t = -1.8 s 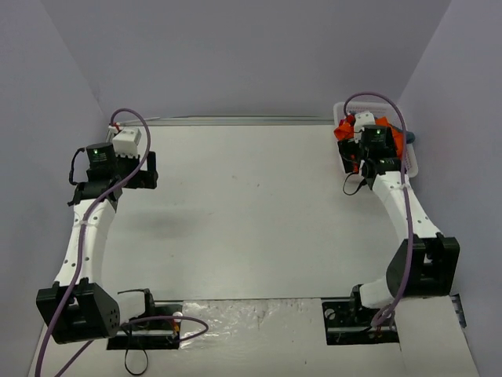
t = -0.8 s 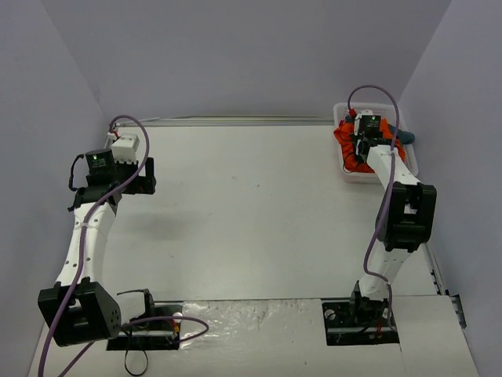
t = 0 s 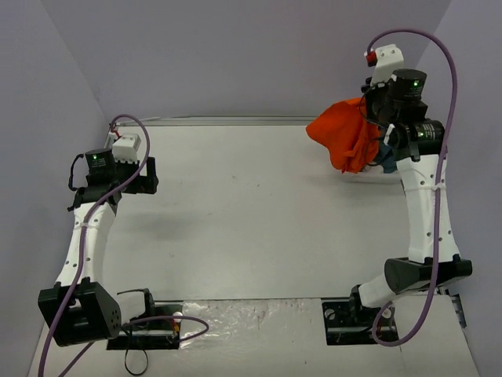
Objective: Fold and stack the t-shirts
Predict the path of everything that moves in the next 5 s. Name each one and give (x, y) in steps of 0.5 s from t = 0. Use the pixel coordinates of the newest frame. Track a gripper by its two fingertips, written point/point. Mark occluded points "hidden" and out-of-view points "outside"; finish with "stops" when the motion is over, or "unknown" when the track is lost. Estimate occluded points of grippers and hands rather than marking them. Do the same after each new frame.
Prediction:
orange t-shirt: (350, 134) (316, 174) (286, 210) (286, 210) (286, 210) (286, 210) (286, 210) (282, 216) (281, 226) (282, 231) (282, 231)
robot's left gripper: (130, 179)/(157, 182) (129, 180)/(156, 182) (129, 180)/(156, 182) (139, 181)/(165, 185) (140, 182)/(165, 186) (139, 183)/(164, 187) (140, 184)/(164, 188) (142, 185)/(158, 188) (147, 187)/(150, 187) (144, 186)/(161, 190) (162, 189)/(179, 196)
robot's right gripper: (368, 101)/(368, 101) (338, 92)/(338, 92) (299, 165)/(317, 150) (293, 213)/(302, 201) (266, 237)/(270, 228) (258, 243)/(262, 229) (256, 233)/(257, 230) (244, 247)/(244, 247) (281, 256)/(281, 256) (295, 249)/(297, 230) (313, 223)/(321, 215)

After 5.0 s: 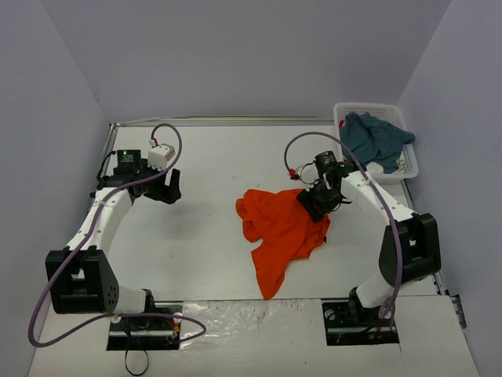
orange t-shirt: (282, 231) (282, 231) (282, 230) (282, 229) (282, 229) (282, 229) (281, 230) (280, 230) (266, 218) (252, 206) (253, 214)
robot's left gripper: (163, 190)/(180, 196) (168, 192)/(185, 199) (179, 189)/(195, 197) (221, 206)/(230, 208) (238, 203)/(248, 205) (254, 196)/(260, 197) (254, 207)/(256, 209) (250, 202)/(250, 202) (206, 161)/(206, 161) (191, 176)/(197, 184) (209, 214)/(215, 234)
robot's right gripper: (314, 222)/(323, 214) (322, 224)/(330, 219) (326, 219)/(326, 219) (324, 212)/(324, 212) (324, 213)/(324, 213) (323, 216)/(323, 216) (324, 216)/(324, 216) (324, 216)/(324, 216) (325, 156)/(325, 156) (324, 154)/(324, 154) (323, 169)/(323, 169)

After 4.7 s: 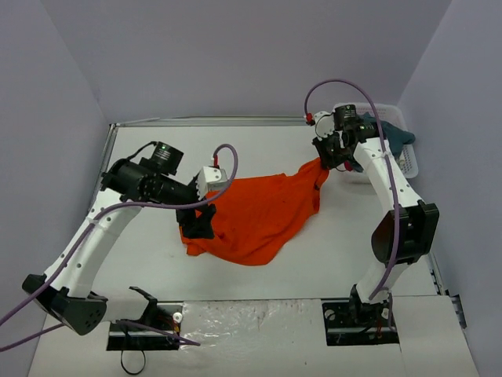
orange t-shirt: (254, 214) (253, 214) (252, 214) (252, 214) (252, 214) (242, 198) (237, 177) (242, 192) (247, 207) stops
robot's left gripper: (208, 214)/(213, 236) (201, 201)/(213, 212) (195, 186)/(209, 190) (193, 189)/(207, 192) (201, 187)/(210, 189) (208, 190)/(208, 190) (172, 146)/(172, 146) (147, 169)/(160, 176) (157, 216)/(174, 233) (162, 232)/(170, 252) (154, 242)/(158, 263)
robot's right gripper: (323, 167)/(323, 167) (322, 178)/(322, 178) (321, 191)/(321, 191) (320, 193)/(320, 193) (319, 196)/(319, 196) (319, 198)/(319, 198) (325, 136)/(325, 136) (332, 165)/(333, 165) (328, 210)/(336, 200) (318, 211)/(326, 203) (312, 212)/(321, 206)

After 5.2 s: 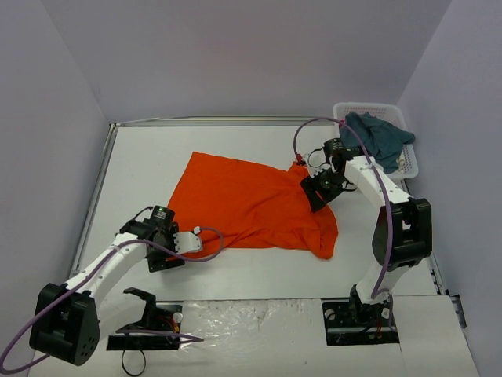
orange t-shirt: (247, 207) (247, 207) (248, 207) (248, 207) (248, 207) (248, 207) (250, 207) (257, 195) (268, 170) (243, 195) (206, 237)
robot's left gripper: (155, 244)/(158, 265) (155, 247)/(157, 258) (157, 250)/(157, 250) (158, 247)/(158, 247) (158, 248)/(158, 248) (160, 247)/(160, 247) (160, 247)/(160, 247) (166, 212)/(166, 212) (160, 160)/(160, 160) (139, 181)/(139, 181) (161, 178)/(161, 178)
robot's right gripper: (313, 212)/(322, 205) (313, 211)/(322, 204) (315, 214)/(322, 210) (302, 215)/(305, 213) (299, 214)/(303, 210) (303, 211)/(304, 210) (304, 215)/(304, 215) (313, 179)/(313, 179) (327, 123)/(327, 123) (370, 153)/(370, 153) (312, 172)/(321, 163)

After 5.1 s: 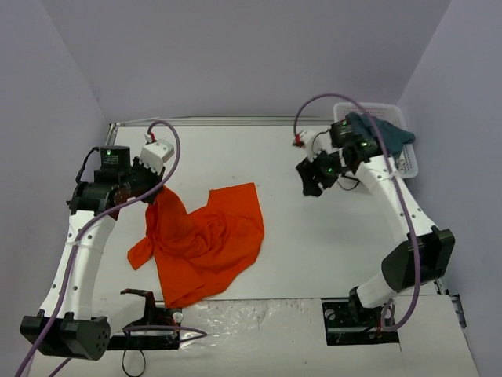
orange t-shirt: (201, 243) (201, 243) (209, 238) (226, 228) (238, 220) stops
robot's left gripper: (161, 189)/(161, 189) (155, 189)/(155, 189) (153, 191)/(153, 191) (152, 192)/(152, 192) (158, 198)/(158, 198) (161, 198)/(161, 198) stops
robot's right gripper: (303, 193)/(312, 184) (268, 237)/(268, 237) (250, 250)/(250, 250) (272, 231)/(272, 231) (284, 186)/(284, 186) (284, 211)/(286, 208) (282, 244)/(284, 243) (281, 256)/(282, 254) (282, 266)/(283, 264) (281, 267)/(282, 265) (275, 264)/(276, 263)

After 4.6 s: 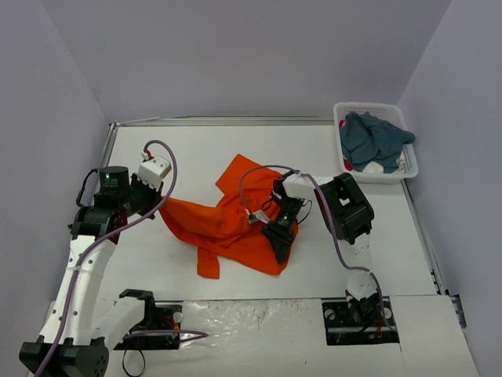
orange t-shirt: (238, 218) (238, 218) (238, 216) (236, 207) stops
robot's right gripper: (279, 265)/(280, 263) (275, 265)/(276, 264) (277, 262)/(277, 262) (301, 193)/(301, 193) (299, 209)/(299, 209) (299, 210)/(301, 208) (299, 209)/(300, 208) (304, 233)/(307, 231) (301, 228)/(304, 226) (294, 227)/(296, 225) (297, 229)/(298, 228)

